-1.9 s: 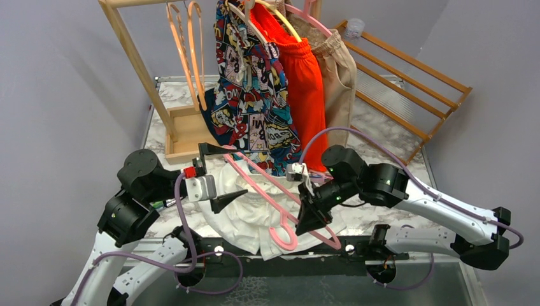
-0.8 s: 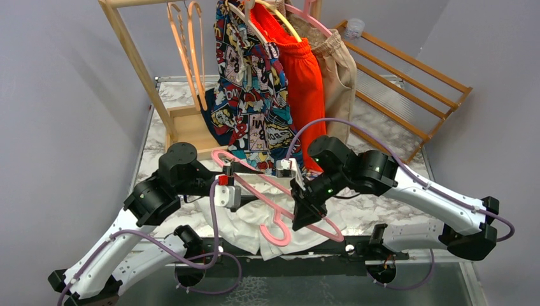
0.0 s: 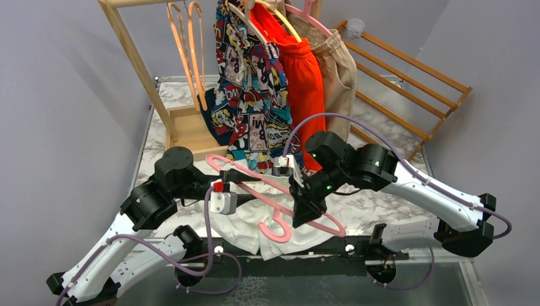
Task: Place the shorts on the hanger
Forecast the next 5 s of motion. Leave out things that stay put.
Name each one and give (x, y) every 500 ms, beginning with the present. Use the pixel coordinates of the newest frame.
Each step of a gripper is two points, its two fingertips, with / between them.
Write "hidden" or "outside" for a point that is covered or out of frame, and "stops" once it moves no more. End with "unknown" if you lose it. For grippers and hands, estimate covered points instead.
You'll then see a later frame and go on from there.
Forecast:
pink plastic hanger: (275, 204) (274, 204) (275, 204) (276, 201) (278, 197) (282, 194) (290, 193) stops
robot's left gripper: (263, 182)/(261, 196) (261, 179)/(259, 198) (262, 192)/(261, 197) (262, 193)/(262, 193) (261, 195)/(261, 195) (261, 197)/(261, 197) (272, 195)/(272, 195) stops
robot's right gripper: (293, 224)/(293, 221) (290, 222)/(290, 220) (293, 226)/(293, 223) (288, 221)/(289, 204) (293, 210)/(298, 189) (310, 196)/(315, 170) (295, 197)/(298, 172) (289, 201)/(289, 182) (285, 198)/(285, 188) (282, 194)/(282, 193) (282, 198)/(282, 189)

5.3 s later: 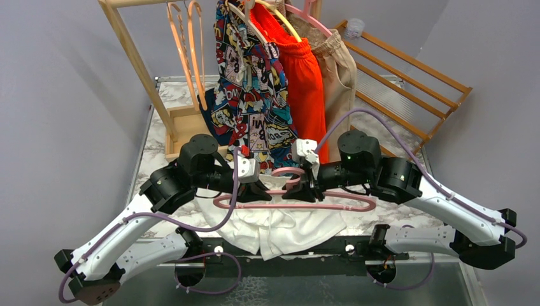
pink plastic hanger: (293, 194) (294, 194) (305, 187) (315, 181) (321, 180) (313, 170) (307, 171) (304, 181) (308, 184) stops
robot's left gripper: (272, 196)/(272, 197) (272, 197)/(271, 198) (268, 176)/(268, 209) (238, 155)/(258, 174) (220, 173)/(243, 169) (213, 174)/(232, 163) (215, 173)/(236, 168) (218, 180)/(242, 174) (221, 179)/(239, 176) (226, 180)/(240, 179) (233, 179)/(244, 179)
robot's right gripper: (282, 196)/(282, 190) (283, 196)/(283, 193) (285, 188)/(285, 187) (316, 168)/(317, 167) (320, 169)/(321, 169) (327, 156)/(327, 155) (307, 162)/(307, 161) (301, 171)/(301, 170) (304, 174)/(305, 174) stops

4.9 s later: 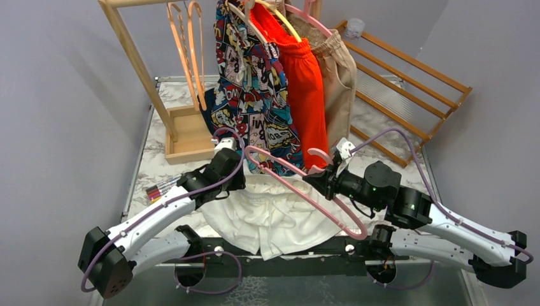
pink plastic hanger: (308, 184) (310, 184) (311, 183) (312, 194) (309, 198) (302, 197) (296, 192) (300, 190) (308, 191) (292, 183) (273, 175)
white shorts: (272, 212) (272, 212) (272, 212) (271, 212) (271, 212) (270, 211) (267, 209) (267, 208) (266, 208) (265, 206) (264, 204)
robot's left gripper: (232, 179)/(244, 179) (236, 180)/(242, 180) (239, 179)/(239, 179) (238, 177)/(238, 177) (238, 177)/(238, 177) (240, 173)/(240, 173) (251, 161)/(251, 161) (248, 158)/(248, 158) (242, 156)/(242, 156) (248, 158)/(248, 158) (251, 157)/(251, 157)
robot's right gripper: (304, 175)/(304, 174) (304, 175)/(304, 174) (307, 174)/(307, 173) (304, 189)/(304, 188) (300, 185)/(300, 184) (293, 190)/(294, 190) (286, 183)/(287, 183) (295, 186)/(295, 185) (306, 182)/(306, 182) (283, 174)/(284, 174) (263, 165)/(263, 164)

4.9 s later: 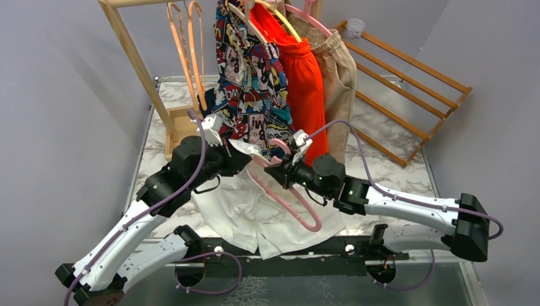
pink plastic hanger: (275, 175) (266, 173) (257, 171) (256, 168) (261, 159) (279, 145) (303, 152) (311, 165) (309, 183) (306, 198) (301, 202)
white shorts: (265, 205) (260, 201) (256, 198) (252, 192) (241, 175) (239, 165) (258, 167) (266, 178) (266, 195) (267, 210) (268, 213)
robot's left gripper: (251, 157)/(251, 157) (252, 157)/(252, 157) (254, 158)/(254, 158) (248, 155)/(266, 156) (227, 125)/(244, 135) (150, 103)/(172, 129) (152, 100)/(177, 127) (223, 100)/(242, 136) (264, 132)/(274, 163) (276, 156)/(282, 188) (281, 181)/(282, 213)
robot's right gripper: (267, 166)/(267, 165) (254, 161)/(255, 161) (248, 163)/(249, 162) (253, 161)/(253, 161) (260, 155)/(261, 155) (305, 146)/(305, 145) (321, 159)/(322, 158) (322, 173)/(322, 173) (317, 184)/(317, 184) (302, 194)/(303, 194) (295, 200)/(296, 199)

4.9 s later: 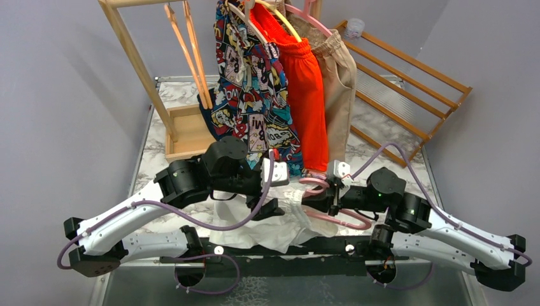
pink plastic hanger: (302, 202) (297, 204) (296, 204) (295, 203) (294, 199) (285, 189) (272, 177) (258, 164) stops
white shorts: (268, 213) (269, 215) (269, 216) (269, 216) (269, 216) (265, 211) (258, 205) (251, 198) stops
orange hanger: (186, 54) (183, 55) (181, 56) (178, 57) (179, 55) (179, 55) (178, 56) stops
robot's left gripper: (283, 179)/(284, 211) (279, 183)/(279, 210) (281, 197)/(281, 208) (283, 204)/(283, 208) (282, 203)/(282, 204) (275, 194)/(275, 195) (252, 179)/(252, 180) (242, 170)/(243, 171) stops
robot's right gripper: (297, 199)/(297, 198) (291, 204)/(291, 204) (289, 203)/(289, 202) (288, 204)/(288, 203) (290, 206)/(290, 198) (298, 208)/(299, 186) (320, 168)/(331, 151) (315, 174)/(327, 163) (309, 164)/(323, 162) (299, 158)/(313, 157) (295, 161)/(305, 160)

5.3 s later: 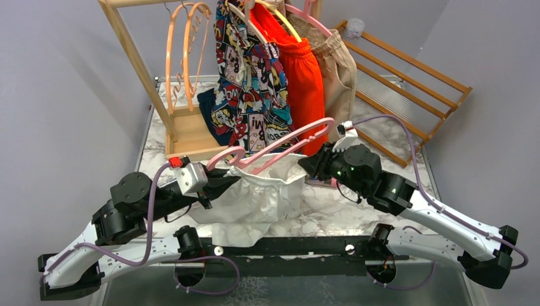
pink plastic hanger: (257, 163) (259, 169) (261, 175) (263, 178) (267, 179) (278, 178) (283, 178) (282, 179) (280, 180) (276, 175) (270, 168)
white shorts: (251, 198) (253, 200) (255, 202) (257, 203) (259, 202) (269, 198) (279, 195) (281, 194) (282, 194) (282, 187) (281, 178)
robot's left gripper: (241, 172)/(242, 173) (246, 179)/(246, 180) (246, 185)/(246, 186) (248, 188)/(248, 189) (249, 190)/(249, 191) (259, 189)/(260, 190) (272, 188)/(273, 188) (271, 190)/(272, 191) (271, 192)/(271, 192) (279, 180)/(279, 181) (266, 177)/(266, 177)
robot's right gripper: (300, 160)/(303, 160) (307, 162)/(307, 162) (321, 160)/(321, 160) (327, 157)/(327, 157) (332, 154)/(333, 154) (336, 147)/(336, 147) (317, 148)/(317, 148) (309, 152)/(310, 151) (312, 151)/(312, 151) (296, 128)/(296, 128) (297, 135)/(297, 135)

